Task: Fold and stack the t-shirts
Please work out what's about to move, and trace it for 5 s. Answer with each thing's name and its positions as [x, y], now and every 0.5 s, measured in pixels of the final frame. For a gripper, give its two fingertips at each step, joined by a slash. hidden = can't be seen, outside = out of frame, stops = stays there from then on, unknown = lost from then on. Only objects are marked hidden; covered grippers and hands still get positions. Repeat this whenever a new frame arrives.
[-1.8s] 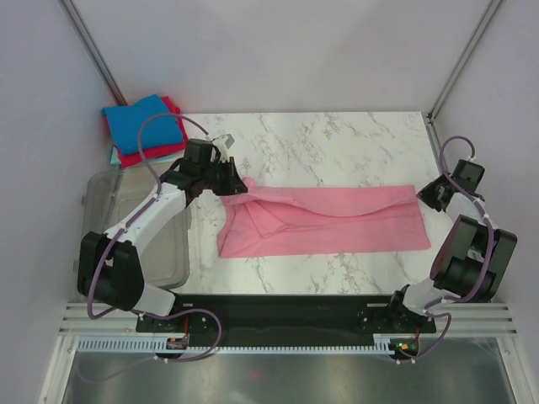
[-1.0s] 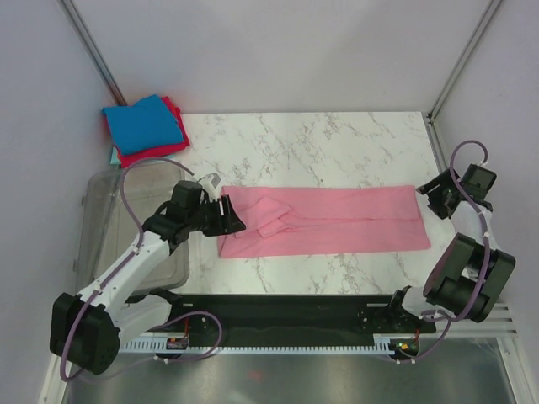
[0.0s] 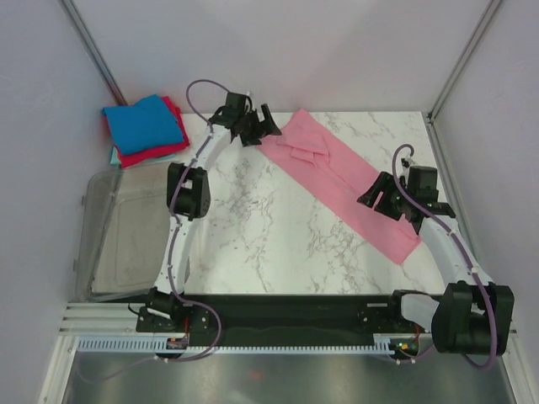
pink t-shirt: [340, 183] [340, 183] [311, 194] [299, 201] [297, 202] [297, 202] [297, 202] [297, 202] [296, 203] [292, 186] [293, 176]
robot's left gripper: [263, 143]/[282, 134] [243, 159]/[265, 156] [230, 196]/[252, 194] [223, 205]/[246, 204] [240, 242]/[263, 245] [243, 281]/[264, 281] [252, 278]/[271, 278] [268, 282]/[271, 282] [264, 276]/[264, 276] [264, 245]/[264, 245] [260, 201]/[260, 201]
robot's right gripper: [359, 200]/[375, 208] [362, 208]/[379, 217] [300, 216]/[316, 224] [256, 235]/[274, 240] [303, 230]/[323, 233] [336, 267]/[350, 272] [337, 274]/[342, 275] [339, 275]/[339, 275] [339, 276]/[339, 276] [327, 239]/[327, 239] [331, 184]/[331, 184]

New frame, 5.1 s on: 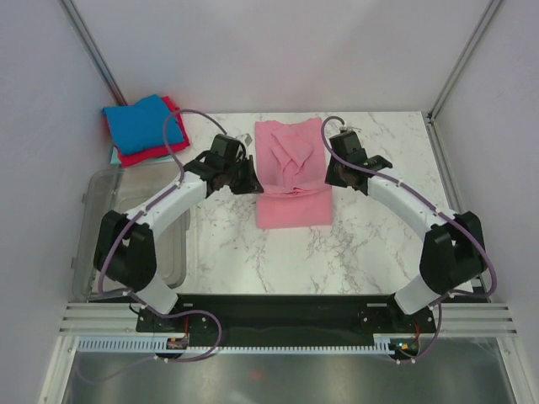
pink t-shirt: [293, 173] [292, 172] [292, 169] [292, 169] [292, 169] [292, 169] [292, 170] [292, 176] [289, 201] [291, 209] [293, 207]
robot's left gripper: [262, 190]/[262, 190] [262, 174]/[262, 174] [247, 159]/[268, 152] [246, 183]/[268, 177] [247, 218]/[265, 214] [254, 225]/[267, 221] [260, 218]/[268, 215] [265, 225]/[265, 225] [270, 243]/[270, 243] [265, 240]/[265, 240] [256, 214]/[256, 214]
robot's right gripper: [331, 179]/[331, 179] [325, 171]/[325, 171] [319, 149]/[337, 154] [329, 183]/[346, 189] [325, 209]/[333, 213] [327, 213]/[327, 213] [325, 214]/[325, 214] [328, 221]/[328, 221] [340, 225]/[340, 225] [342, 217]/[343, 217] [334, 195]/[334, 196]

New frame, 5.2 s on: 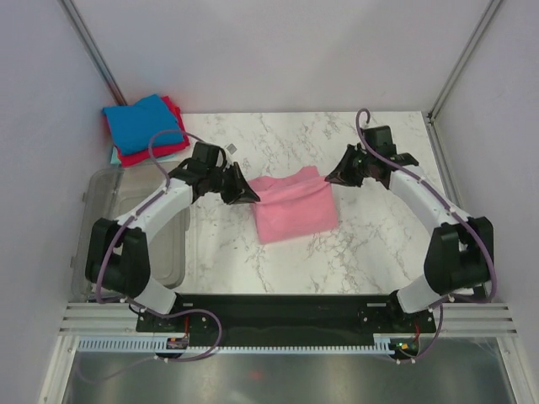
pink t-shirt: [293, 206] [290, 197] [290, 195] [290, 195] [282, 191] [242, 160] [204, 135] [187, 127] [179, 120] [166, 112] [161, 111]
robot's left gripper: [258, 199]/[258, 199] [238, 188]/[256, 175] [235, 195]/[256, 186] [246, 184]/[259, 178] [253, 183]/[253, 183] [219, 132]/[219, 132] [188, 115]/[188, 115] [173, 92]/[173, 92] [162, 88]/[162, 88] [150, 82]/[150, 82] [142, 77]/[142, 77]
robot's right gripper: [328, 179]/[329, 179] [313, 155]/[326, 161] [332, 204]/[347, 211] [332, 228]/[347, 234] [323, 244]/[337, 249] [322, 243]/[335, 247] stops

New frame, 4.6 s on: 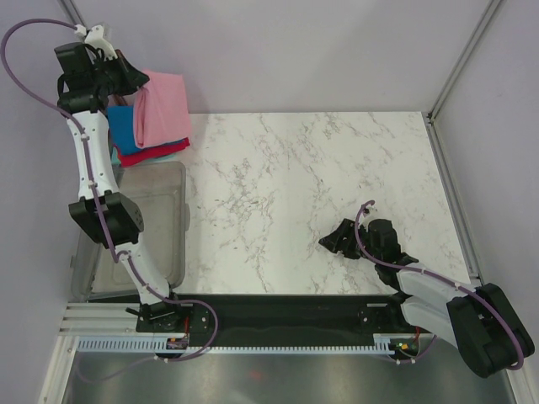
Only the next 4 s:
pink t-shirt: [162, 109] [161, 111] [160, 115] [156, 116] [151, 116] [148, 117] stops
robot's left gripper: [146, 77]/[146, 77] [141, 78]/[141, 78] [145, 90]/[145, 90] [127, 79]/[127, 79] [127, 90]/[127, 90] [90, 95]/[114, 86] [104, 122]/[127, 111] [123, 95]/[154, 83] [161, 203]/[190, 198]

